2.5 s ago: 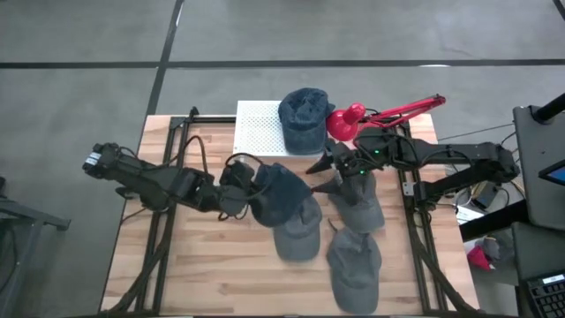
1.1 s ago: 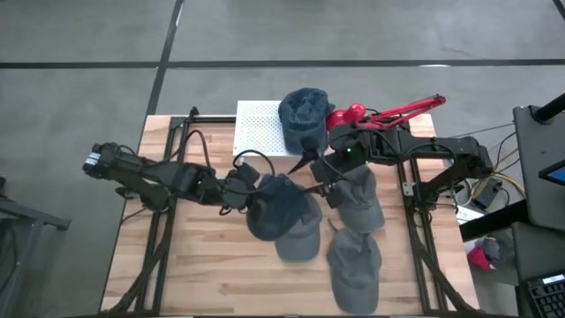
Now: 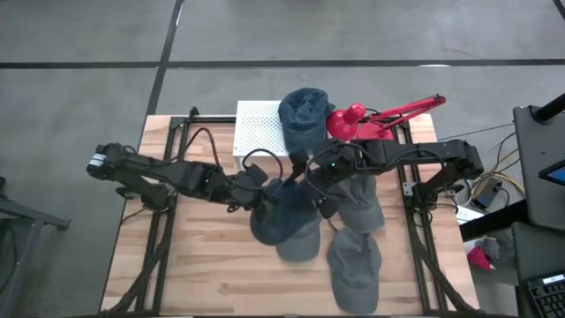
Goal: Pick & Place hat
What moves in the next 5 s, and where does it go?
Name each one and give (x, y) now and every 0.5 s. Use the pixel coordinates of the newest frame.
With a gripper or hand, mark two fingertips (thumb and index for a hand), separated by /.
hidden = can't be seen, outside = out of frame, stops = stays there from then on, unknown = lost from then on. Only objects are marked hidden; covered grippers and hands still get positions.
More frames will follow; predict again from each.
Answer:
navy blue cap: (282, 210) (282, 208) (286, 209) (288, 201) (298, 196) (305, 177) (312, 158) (314, 142) (309, 129) (308, 120) (309, 121)
human hand: outside outside outside outside outside outside outside outside outside (354, 313)/(355, 291) (342, 307)/(349, 279)
robot's left gripper: (277, 201)/(277, 201) (279, 199)/(279, 199) (281, 199)/(281, 199) (280, 198)/(282, 201) (273, 193)/(276, 198) (273, 193)/(275, 198) (274, 191)/(275, 198) (274, 179)/(275, 187) (274, 179)/(275, 187) (273, 178)/(274, 186) (278, 166)/(279, 175)
robot's right gripper: (292, 206)/(282, 189) (290, 199)/(284, 186) (287, 191)/(287, 190) (293, 189)/(293, 189) (302, 188)/(302, 187) (309, 165)/(309, 165) (320, 140)/(319, 140) (321, 125)/(321, 125) (310, 114)/(310, 114) (311, 99)/(311, 99) (310, 107)/(310, 107)

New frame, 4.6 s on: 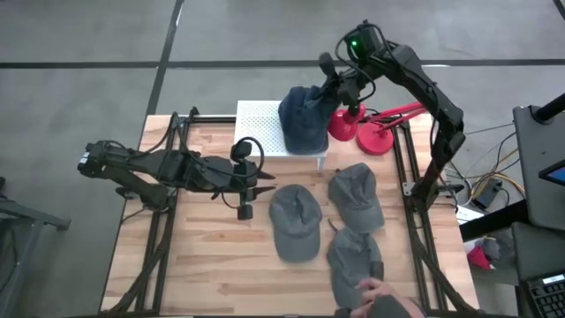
human hand: (350, 314)/(356, 287) (340, 305)/(347, 276) (335, 295)/(345, 266) (336, 286)/(354, 261) (334, 286)/(353, 261) (333, 285)/(344, 261) (334, 286)/(345, 264) (339, 291)/(361, 273) outside outside outside
robot's left gripper: (274, 177)/(274, 186) (278, 164)/(279, 173) (277, 161)/(279, 169) (277, 159)/(279, 167) (277, 155)/(279, 163) (277, 154)/(279, 163) (277, 154)/(279, 163) (277, 155)/(278, 163) (277, 156)/(278, 164) (278, 160)/(279, 168) (277, 176)/(277, 185)
robot's right gripper: (313, 102)/(313, 102) (310, 107)/(310, 107) (306, 105)/(306, 104) (308, 102)/(307, 101) (307, 101)/(307, 101) (304, 98)/(304, 96) (306, 101)/(302, 95) (307, 101)/(303, 93) (304, 108)/(301, 102) (311, 102)/(309, 98) (334, 139)/(332, 137)

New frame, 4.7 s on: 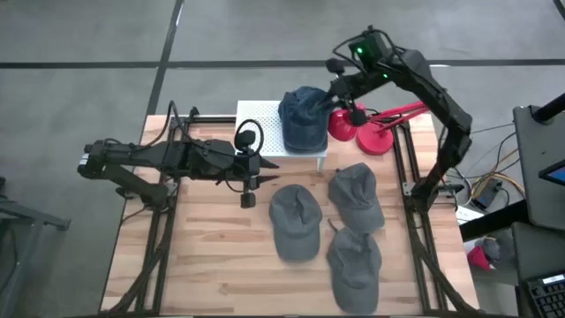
robot's left gripper: (278, 167)/(278, 176) (281, 185)/(280, 193) (284, 207)/(283, 215) (271, 210)/(270, 218) (262, 210)/(260, 217) (260, 214)/(258, 222) stops
robot's right gripper: (319, 110)/(318, 107) (341, 161)/(339, 159) (356, 198)/(355, 197) (365, 190)/(365, 189) (373, 199)/(374, 198) (369, 197)/(369, 195) (365, 195)/(369, 188) (363, 201)/(372, 190) (364, 201)/(373, 189) (364, 197)/(372, 186) (367, 188)/(377, 178)

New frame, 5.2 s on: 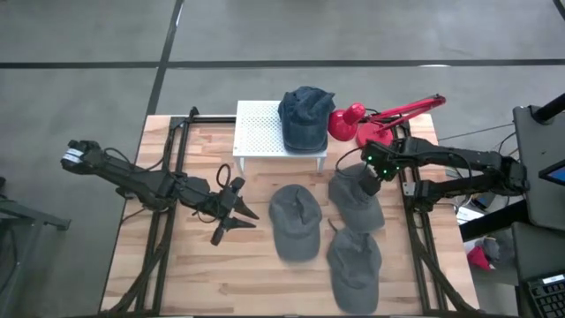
gray cap: (357, 197) (357, 197) (357, 198) (356, 198) (348, 195) (329, 187) (310, 179) (290, 175) (282, 174) (282, 171) (282, 169)
robot's left gripper: (258, 219)/(256, 226) (258, 219)/(256, 226) (258, 219)/(256, 226) (258, 219)/(256, 226) (258, 218)/(256, 226) (260, 216)/(258, 224) (261, 215)/(258, 222) (263, 213)/(261, 219) (270, 208)/(270, 215) (271, 203)/(271, 209) (272, 199)/(271, 205)
robot's right gripper: (368, 185)/(378, 176) (363, 188)/(374, 180) (364, 191)/(372, 185) (368, 190)/(368, 190) (367, 181)/(367, 181) (375, 177)/(375, 177) (344, 171)/(344, 171) (308, 172)/(308, 172) (297, 173)/(297, 173) (300, 168)/(300, 168) (301, 166)/(301, 166)

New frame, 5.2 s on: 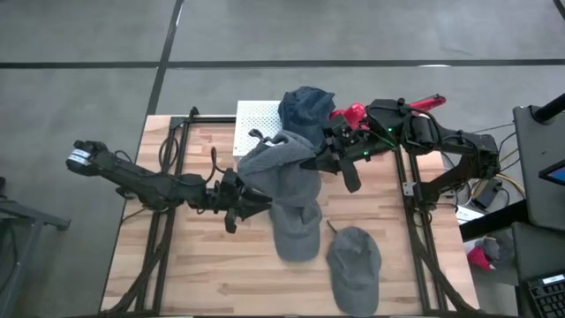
gray cap: (282, 169) (283, 167) (285, 166) (286, 165) (283, 167) (280, 171) (280, 175) (275, 170) (259, 152) (246, 136) (249, 125)
robot's left gripper: (272, 200)/(271, 206) (275, 197)/(275, 208) (278, 191)/(277, 205) (278, 191)/(275, 206) (278, 185)/(276, 200) (277, 191)/(276, 196) (275, 201)/(275, 201) (277, 198)/(277, 198) (263, 179)/(263, 179) (250, 163)/(250, 163) (242, 141)/(242, 141)
robot's right gripper: (301, 166)/(301, 166) (304, 165)/(304, 165) (307, 163)/(307, 163) (310, 162)/(310, 162) (303, 165)/(303, 165) (298, 165)/(298, 165) (302, 170)/(302, 170) (312, 182)/(310, 173) (331, 162)/(328, 152) (339, 159)/(337, 151) (336, 160)/(334, 152)

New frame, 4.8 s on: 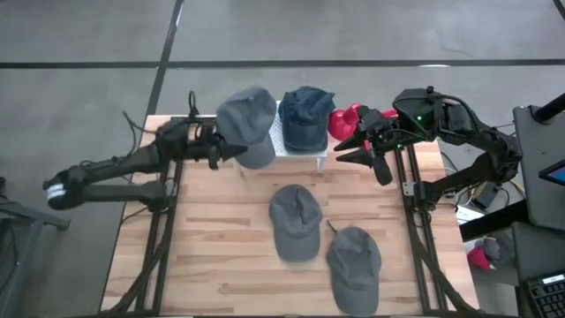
robot's left gripper: (247, 148)/(247, 148) (242, 140)/(242, 140) (246, 137)/(246, 137) (249, 137)/(249, 137) (250, 136)/(249, 137) (250, 134)/(249, 135) (249, 137)/(249, 138) (243, 139)/(244, 140) (245, 136)/(245, 138) (245, 139)/(245, 140) (245, 141)/(245, 141)
robot's right gripper: (336, 160)/(334, 152) (334, 163)/(332, 154) (334, 162)/(332, 156) (334, 161)/(332, 156) (334, 162)/(332, 156) (333, 161)/(332, 156) (333, 161)/(332, 156) (333, 161)/(332, 155) (333, 160)/(332, 155) (326, 162)/(325, 157) (301, 149)/(300, 145)

